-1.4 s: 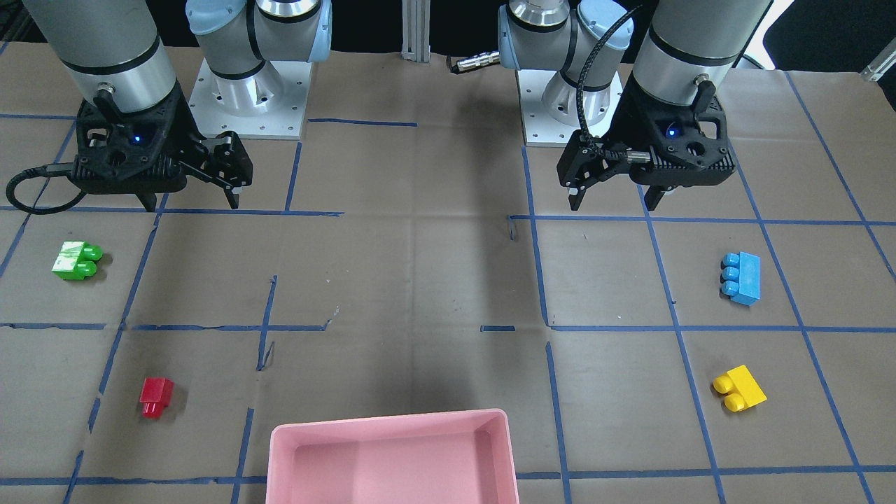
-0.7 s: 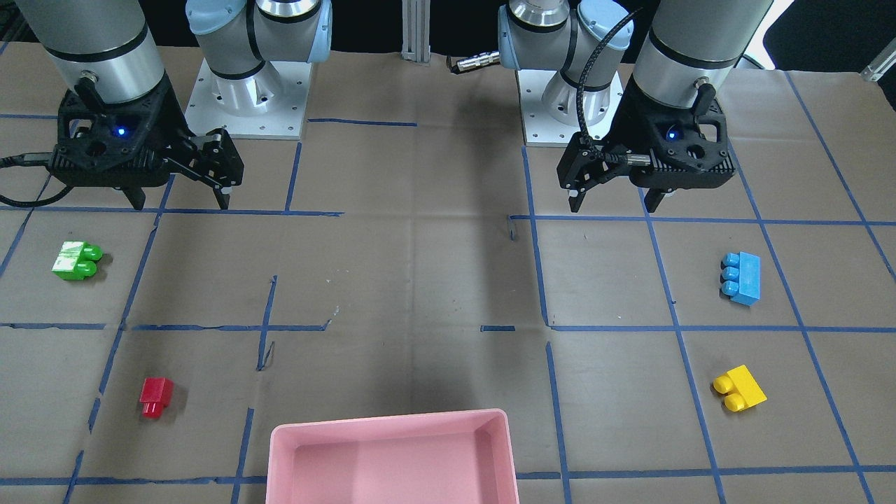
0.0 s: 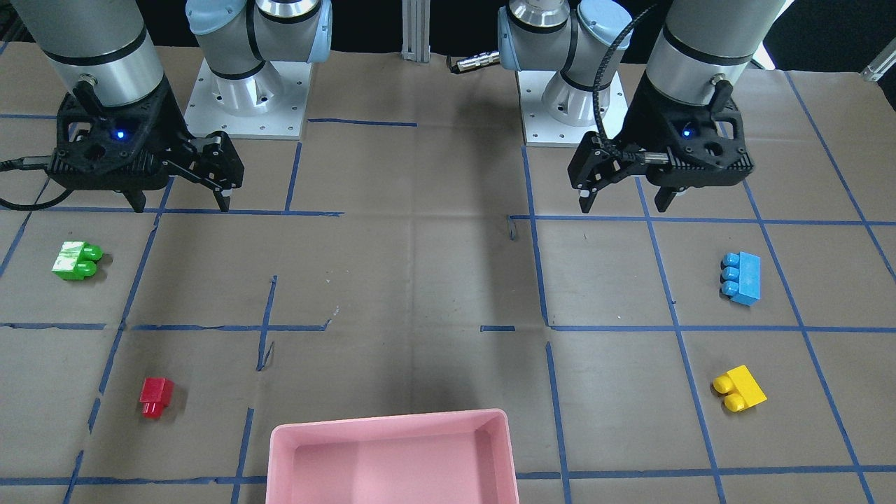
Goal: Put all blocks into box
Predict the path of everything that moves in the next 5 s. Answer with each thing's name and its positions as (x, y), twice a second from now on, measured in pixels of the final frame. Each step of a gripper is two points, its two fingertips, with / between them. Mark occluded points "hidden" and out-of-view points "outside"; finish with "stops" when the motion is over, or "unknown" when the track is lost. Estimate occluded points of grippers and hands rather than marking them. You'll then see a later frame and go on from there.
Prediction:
blue block: (741, 277) (741, 277) (741, 277) (741, 277) (741, 277) (741, 277) (741, 277) (741, 278) (741, 282) (741, 283) (780, 291)
robot's left gripper: (655, 210)/(587, 211) (746, 217)/(684, 228) (841, 211)/(779, 211) (846, 203)/(787, 186) (835, 230)/(781, 206) (811, 270)/(761, 249) (773, 279)/(726, 261) (763, 290)/(718, 273) (755, 290)/(711, 273) (747, 290)/(717, 279) (764, 294)/(733, 283)
robot's right gripper: (225, 208)/(148, 208) (226, 208)/(149, 208) (197, 213)/(120, 214) (111, 217)/(35, 225) (86, 227)/(18, 238) (83, 225)/(24, 231) (78, 225)/(22, 224) (89, 226)/(37, 222) (92, 239)/(42, 234) (91, 246)/(40, 242) (90, 255)/(39, 254)

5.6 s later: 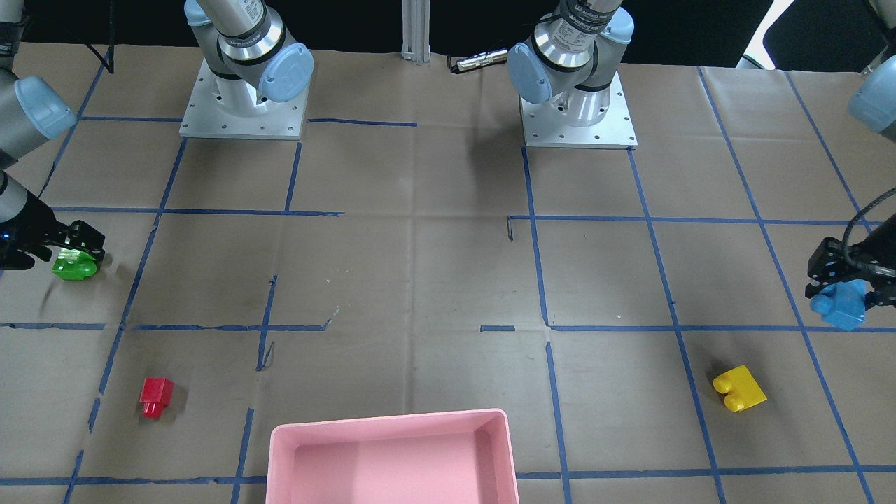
green block: (76, 262) (76, 262) (62, 258) (41, 251) (20, 244) (15, 262) (37, 293) (153, 367) (269, 441) (342, 485) (368, 497)
blue block: (840, 302) (788, 368) (692, 411) (571, 441) (451, 471) (445, 479) stops
robot's left gripper: (846, 312)/(805, 297) (815, 364)/(769, 355) (695, 443)/(648, 443) (521, 465)/(473, 470) (463, 480)/(419, 487) (467, 496)/outside (510, 499)/outside (694, 473)/(617, 478) (840, 458)/(771, 456) (844, 419)/(787, 423) (806, 380)/(760, 395)
robot's right gripper: (101, 256)/(52, 256) (104, 258)/(55, 258) (103, 257)/(62, 257) (96, 245)/(64, 246) (56, 237)/(19, 237) (26, 252)/outside (50, 280)/(2, 286) (149, 317)/(99, 325) (292, 421)/(243, 441) (372, 466)/(329, 489) (390, 486)/outside

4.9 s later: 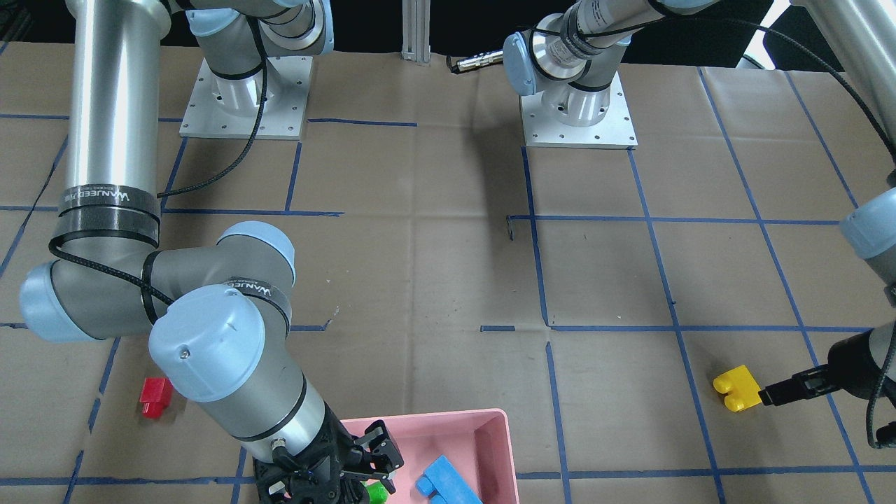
yellow block: (739, 388) (739, 388) (739, 388) (739, 388) (739, 388) (742, 387) (746, 385) (715, 414) (680, 447) (609, 472) (500, 489)
robot's left gripper: (810, 386)/(763, 399) (778, 366)/(737, 384) (772, 372)/(731, 390) (765, 376)/(725, 394) (758, 379)/(719, 396) (751, 381)/(723, 394) (753, 379)/(727, 390) (804, 380)/(773, 391) (775, 421)/(732, 426) (584, 461)/(537, 463) (463, 473)/(419, 477)
robot's right gripper: (386, 486)/outside (381, 467)/(312, 502) (263, 383)/(186, 409) (175, 354)/(93, 376) (146, 364)/(70, 378) (168, 391)/(107, 403) (181, 395)/(127, 404) (192, 378)/(141, 383) (183, 378)/(146, 381) (174, 387)/(138, 390) (182, 385)/(147, 388)

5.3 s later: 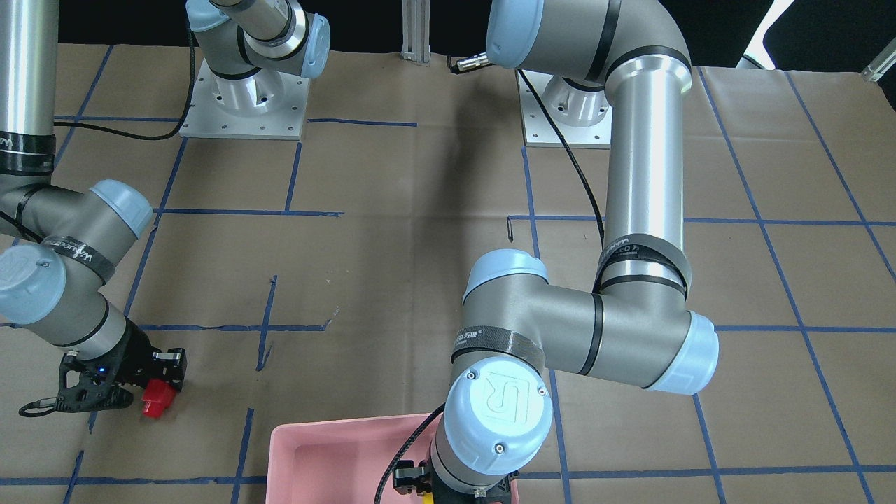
red block: (158, 396) (138, 381) (139, 385) (194, 432) (235, 468) hidden hidden hidden hidden hidden (308, 472)
robot's left gripper: (465, 483)/(422, 487) (491, 493)/(420, 500) (567, 425)/(489, 428) (636, 285)/(561, 277) (639, 210)/(568, 199) (637, 206)/(567, 194) (643, 211)/(573, 197) (658, 210)/(587, 199) (655, 210)/(584, 199) (653, 206)/(583, 198) (652, 201)/(583, 198)
robot's right gripper: (181, 383)/(154, 386) (167, 378)/(146, 379) (134, 350)/(110, 351) (166, 377)/(138, 382) (277, 473)/(249, 487) outside (356, 491)/outside (320, 441)/(247, 477) (274, 282)/(206, 308) (253, 192)/(184, 209) (252, 171)/(183, 175)

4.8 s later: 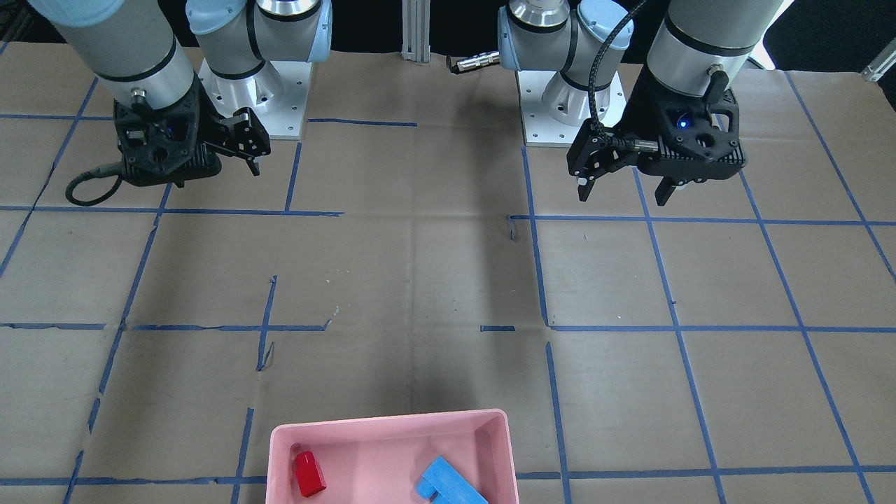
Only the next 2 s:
robot's right gripper: (255, 174)/(187, 184) (241, 169)/(173, 167) (232, 168)/(163, 159) stops

